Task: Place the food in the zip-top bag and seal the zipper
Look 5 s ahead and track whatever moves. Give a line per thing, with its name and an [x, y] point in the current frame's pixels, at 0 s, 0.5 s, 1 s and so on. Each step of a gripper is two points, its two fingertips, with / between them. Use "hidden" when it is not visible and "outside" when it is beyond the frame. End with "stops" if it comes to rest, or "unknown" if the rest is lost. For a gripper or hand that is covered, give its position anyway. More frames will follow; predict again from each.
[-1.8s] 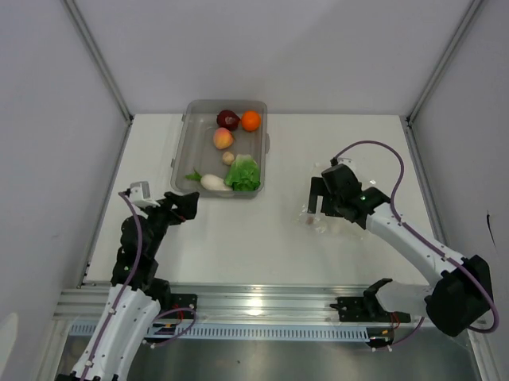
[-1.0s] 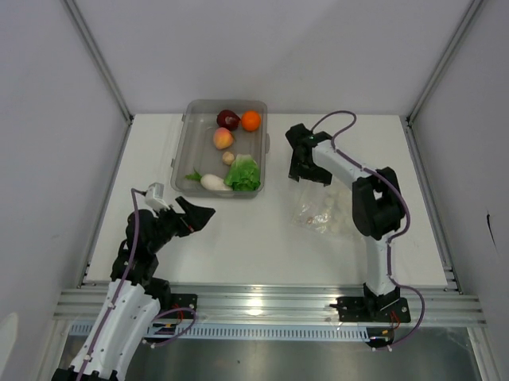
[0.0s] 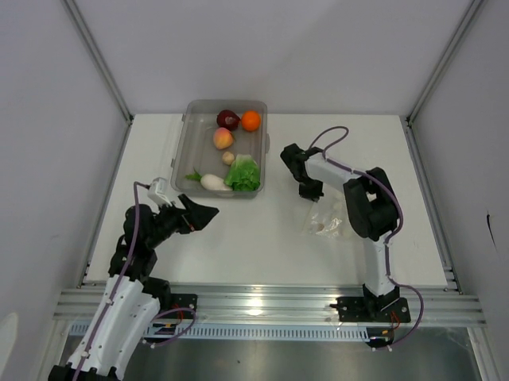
clear zip-top bag: [334, 209] [327, 210] [323, 211] [325, 209] [327, 207] [333, 200] [339, 196] [340, 197] [339, 198] stops
robot's left gripper: [200, 212]/[217, 209] [244, 213]/[259, 219] [285, 209]/[298, 215] [296, 211]/[305, 213] [297, 212]/[297, 212] [293, 209]/[302, 212] [275, 171]/[297, 179] [231, 143]/[252, 139] [221, 140]/[240, 130] [220, 160]/[241, 148] [228, 169]/[249, 158]
robot's right gripper: [317, 200]/[317, 200] [305, 194]/[305, 194] [304, 211]/[304, 211] [306, 206]/[306, 206] [337, 194]/[337, 194] [352, 189]/[352, 189] [345, 193]/[345, 193] [342, 192]/[342, 192] [339, 192]/[339, 192] stops

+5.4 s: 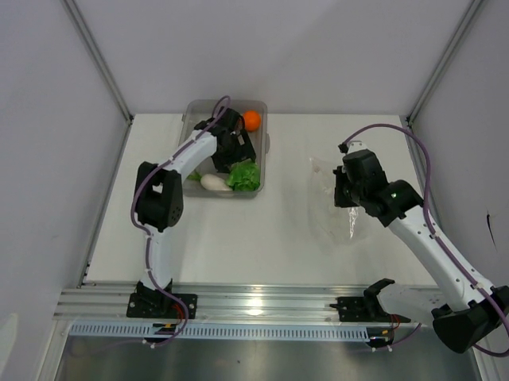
clear zip-top bag: [336, 202] [337, 201] [337, 200] [335, 201] [333, 202] [331, 204] [325, 205] [317, 209] [309, 209] [304, 206] [304, 216]
green lettuce: [243, 174] [248, 175] [250, 175] [245, 167] [251, 170] [281, 211] [294, 224] [297, 219] [294, 208] [294, 206] [293, 213]
robot's left gripper: [231, 172]/[253, 162] [238, 176]/[258, 168] [247, 174]/[250, 173] [241, 168]/[245, 166] [246, 151]/[250, 150] [284, 214]/[287, 214] [297, 218]/[299, 218] [298, 213]/[301, 212] [291, 197]/[293, 195] [294, 198]/[298, 197] [289, 195]/[305, 192]
robot's right gripper: [336, 195]/[336, 195] [337, 195]/[337, 195] [336, 195]/[336, 195] [335, 196]/[335, 196] [332, 196]/[332, 196] [329, 196]/[329, 196] [325, 199]/[325, 199] [316, 204]/[316, 204] [308, 212]/[308, 212] [296, 203]/[296, 203] [300, 201]/[300, 201]

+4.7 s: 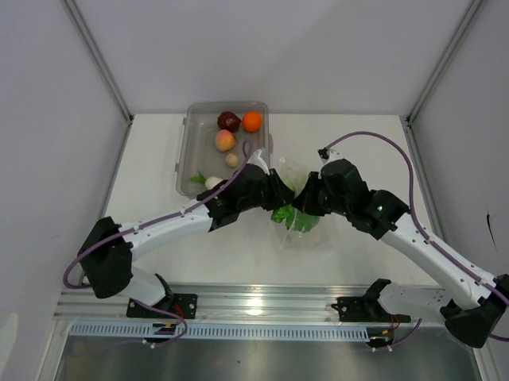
clear zip-top bag: [303, 206] [304, 220] [306, 225] [312, 227] [314, 227] [310, 220] [315, 216] [322, 212] [329, 208] [327, 215] [330, 216]
green lettuce: [296, 206] [292, 216] [297, 226] [300, 228] [304, 229] [306, 230] [316, 231] [320, 229] [326, 223] [324, 229] [328, 234]
robot's left gripper: [294, 197]/[297, 196] [285, 191]/[308, 190] [257, 179]/[280, 184] [260, 221]/[282, 225] [269, 232]/[279, 233] [292, 219]/[292, 219] [314, 208]/[314, 208] [322, 208]/[323, 208] [325, 209]/[325, 209] [323, 207]/[323, 207] [333, 188]/[333, 188]
robot's right gripper: [293, 203]/[293, 203] [303, 201]/[303, 201] [307, 204]/[307, 204] [309, 204]/[309, 204] [312, 204]/[312, 204] [317, 207]/[317, 207] [330, 206]/[330, 206] [341, 198]/[341, 198] [344, 204]/[344, 204] [355, 196]/[355, 196] [359, 174]/[359, 174]

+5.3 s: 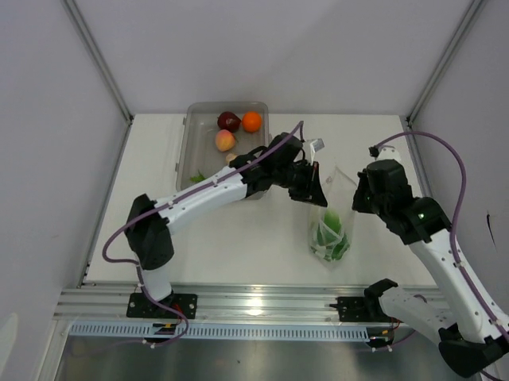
green lettuce: [331, 236] [343, 230] stops
white radish with green leaves: [217, 185] [217, 185] [217, 185] [217, 185] [217, 185] [218, 186] [219, 188] [218, 177] [234, 180] [247, 215] [265, 224]
robot's left gripper: [326, 204]/[326, 204] [306, 190]/[329, 194] [239, 161]/[266, 155] [211, 174]/[232, 159] [204, 181]/[222, 166] [206, 195]/[221, 181] [208, 197]/[221, 186] [205, 177]/[218, 167] [222, 172]/[238, 168] [242, 212]/[254, 214] [263, 225]/[274, 228]
robot's right gripper: [356, 196]/[356, 196] [356, 192]/[356, 192] [354, 189]/[354, 189] [349, 190]/[349, 190] [349, 190]/[349, 190] [349, 190]/[349, 190] [349, 191]/[349, 191] [349, 191]/[349, 191] [346, 195]/[346, 195] [341, 196]/[341, 196] [339, 197]/[339, 197]

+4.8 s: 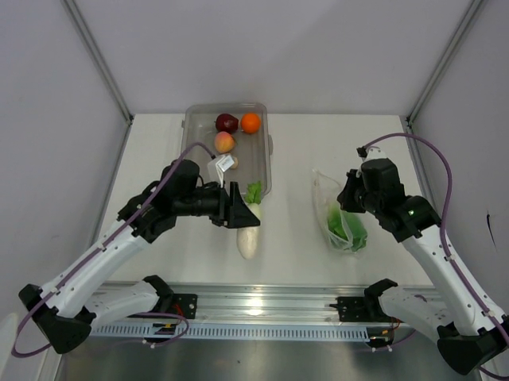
clear zip-top bag: [338, 214] [336, 214] [333, 215] [332, 220] [326, 221] [322, 222] [320, 222] [322, 223] [325, 224] [324, 221] [328, 209]
green lettuce: [347, 227] [344, 228] [341, 229] [339, 226] [336, 232] [334, 233] [334, 233] [335, 232] [336, 233] [333, 232] [320, 221]
white radish with green leaves: [249, 225] [287, 224] [314, 230] [322, 223] [318, 214] [313, 220] [313, 224] [319, 230] [323, 234] [323, 230] [344, 226]
robot's left gripper: [249, 218]/[259, 221] [286, 220]/[297, 221] [312, 228]/[323, 225] [321, 221]/[331, 214] [314, 209]/[327, 202] [305, 203]/[329, 200] [293, 195]/[313, 196] [282, 213]/[293, 214] [286, 220]/[301, 223] [293, 215]/[309, 217] [331, 192]/[331, 192]
robot's right gripper: [339, 197]/[339, 197] [337, 196]/[337, 196] [333, 196]/[333, 196] [333, 198]/[333, 198] [331, 205]/[331, 205] [329, 203]/[329, 203] [330, 197]/[330, 197] [334, 200]/[334, 200] [335, 201]/[335, 201] [336, 201]/[336, 201] [342, 200]/[342, 200]

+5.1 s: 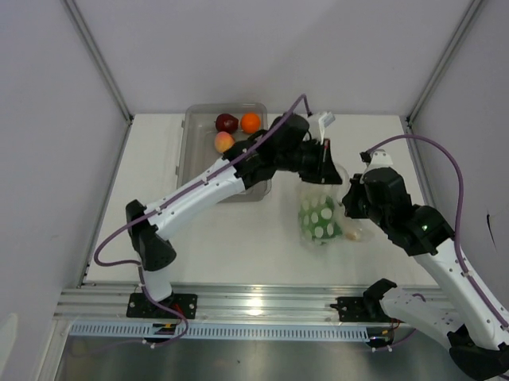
clear zip-top bag: [328, 208] [325, 214] [321, 223] [321, 225] [325, 220] [329, 211] [327, 213] stops
green lettuce: [319, 220] [318, 221] [322, 230] [327, 233] [332, 228] [336, 220] [334, 222] stops
white radish with green leaves: [347, 225] [332, 225] [312, 229] [309, 231] [315, 229] [322, 225] [319, 228] stops
robot's left gripper: [341, 182]/[341, 182] [316, 220]/[316, 220] [310, 220]/[310, 220] [300, 225]/[300, 225] [298, 207]/[311, 208] [251, 145]/[278, 143] [226, 125]/[250, 131] [214, 132]/[236, 142] [217, 139]/[237, 150] [214, 137]/[234, 149] [216, 132]/[234, 144]
robot's right gripper: [344, 199]/[344, 199] [351, 197]/[351, 197] [345, 207]/[345, 207] [339, 202]/[339, 202] [338, 195]/[338, 195] [341, 178]/[341, 178] [331, 184]/[331, 184] [327, 186]/[327, 186] [323, 188]/[323, 188] [322, 190]/[322, 190] [320, 192]/[320, 192]

